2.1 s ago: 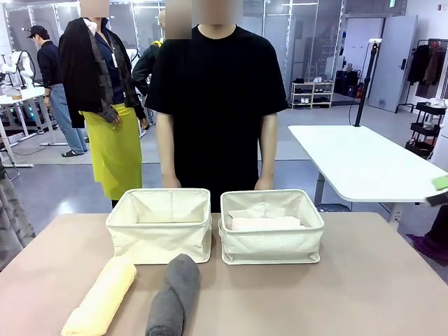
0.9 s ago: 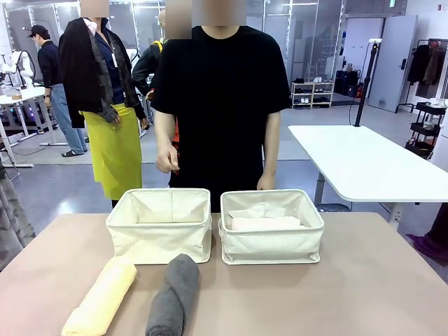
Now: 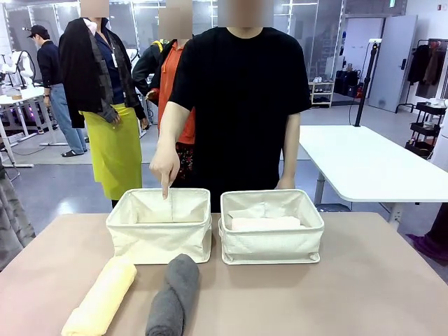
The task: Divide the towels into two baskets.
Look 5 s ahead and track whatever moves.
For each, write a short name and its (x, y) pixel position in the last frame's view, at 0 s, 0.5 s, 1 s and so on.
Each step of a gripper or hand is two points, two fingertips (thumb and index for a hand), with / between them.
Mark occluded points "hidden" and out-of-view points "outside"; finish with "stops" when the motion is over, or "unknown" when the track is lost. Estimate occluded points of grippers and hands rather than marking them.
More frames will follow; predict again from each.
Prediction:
rolled yellow towel: (100, 297) (100, 297) (100, 297) (100, 297) (100, 297) (100, 297) (104, 297) (104, 297) (103, 297) (102, 297) (84, 276)
human hand on the right: (275, 193)/(281, 202) (272, 196)/(279, 204) (265, 196)/(271, 203) (257, 195)/(263, 203) stops
robot's left gripper: outside (14, 187)/(19, 209) (66, 209)/(50, 223) (94, 244)/(69, 251) (104, 263)/(76, 263) (119, 279)/(89, 279) (126, 300)/(96, 299) (119, 304)/(104, 303) (121, 301)/(102, 300) (121, 301)/(102, 300) (102, 278)/(86, 274)

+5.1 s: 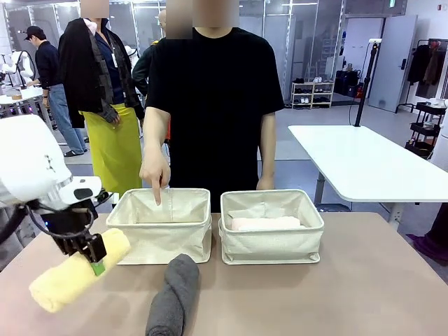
rolled yellow towel: (80, 270) (103, 225) (118, 204) (129, 198) (139, 192) (150, 196) (161, 207) (169, 221) stops
human hand on the left: (163, 187)/(158, 204) (164, 187)/(160, 204) (166, 186)/(160, 203) (167, 184)/(162, 201) (168, 182)/(163, 199) (172, 182)/(167, 196) (176, 187)/(171, 197) (182, 193)/(177, 202) stops
robot's left gripper: (99, 273)/(84, 269) (115, 241)/(110, 228) (129, 210)/(133, 196) (128, 211)/(133, 196) (135, 202)/(145, 189) (152, 206)/(159, 194) (161, 214)/(166, 197) (163, 213)/(168, 195) (164, 213)/(170, 195) (167, 194)/(168, 176) (168, 176)/(165, 163)

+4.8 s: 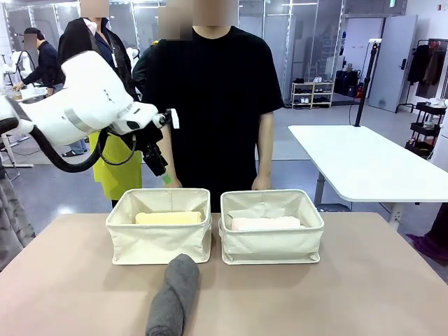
human hand on the left: (182, 194)/(176, 202) (181, 194)/(176, 202) (181, 194)/(175, 202) (180, 194)/(174, 202) (179, 194)/(174, 202) (180, 194)/(175, 202) (183, 193)/(177, 202) (191, 192)/(186, 201) (192, 191)/(186, 200) (188, 191)/(181, 200) (182, 192)/(176, 201)
human hand on the right: (252, 193)/(258, 202) (251, 193)/(257, 202) (251, 193)/(257, 202) (249, 193)/(255, 202) (249, 193)/(256, 202) (250, 193)/(256, 201) (252, 190)/(257, 198) (267, 176)/(276, 188) (271, 178)/(281, 194) (268, 179)/(279, 195) (264, 177)/(275, 194)
robot's left gripper: (169, 179)/(166, 164) (167, 177)/(164, 165) (169, 177)/(166, 164) (154, 144)/(154, 144) (34, 121)/(52, 146) outside outside outside outside outside outside

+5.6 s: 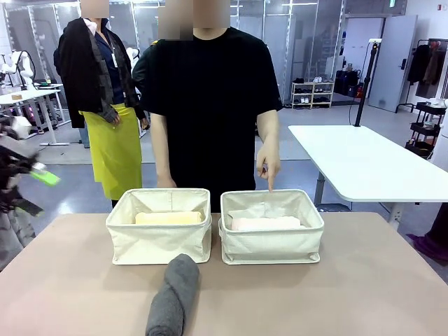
rolled dark gray towel: (173, 298) (173, 298) (173, 298) (173, 298) (173, 298) (173, 298) (173, 298) (173, 294) (173, 291) (179, 271) (194, 228)
robot's left gripper: (47, 182)/(35, 211) (121, 216)/(92, 228) (158, 259)/(125, 262) (167, 268)/(133, 270) (167, 269)/(133, 272) (181, 281)/(145, 284) (190, 297)/(153, 301) (191, 307)/(160, 310) (185, 307)/(172, 308) (189, 277)/(170, 277) (207, 236)/(188, 233)

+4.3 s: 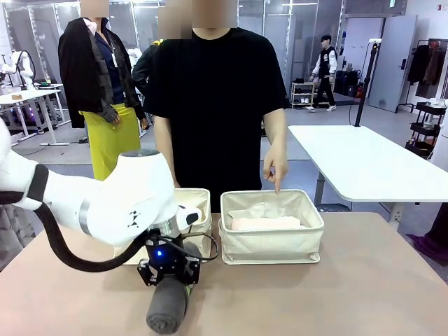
rolled dark gray towel: (174, 288) (188, 245) (192, 231) (213, 214) (234, 204) (249, 201) (265, 199) (266, 201) (265, 203) (259, 209) (255, 213)
human hand on the right: (266, 178)/(277, 195) (266, 178)/(276, 194) (264, 178)/(275, 194) (263, 177)/(274, 193) (261, 176)/(272, 192) (260, 176)/(270, 192) (258, 176)/(267, 192) (255, 183)/(263, 195) (252, 188)/(259, 198) (251, 191)/(257, 200) (250, 192)/(256, 201)
robot's left gripper: (188, 294)/(169, 295) (201, 245)/(182, 242) (206, 240)/(187, 237) (209, 231)/(195, 222) (242, 210)/(238, 199) (258, 201)/(256, 190) (260, 208)/(257, 196) (260, 208)/(257, 196) (261, 213)/(257, 193) (261, 213)/(256, 189) (262, 212)/(256, 187)

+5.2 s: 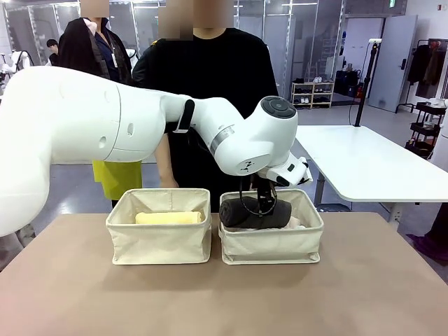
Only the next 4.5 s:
robot's left gripper: (262, 211)/(256, 186) (262, 213)/(256, 188) (262, 212)/(256, 187) (281, 188)/(265, 168) (255, 197)/(228, 190) (148, 214)/(126, 222) (43, 179)/(25, 203) outside outside outside

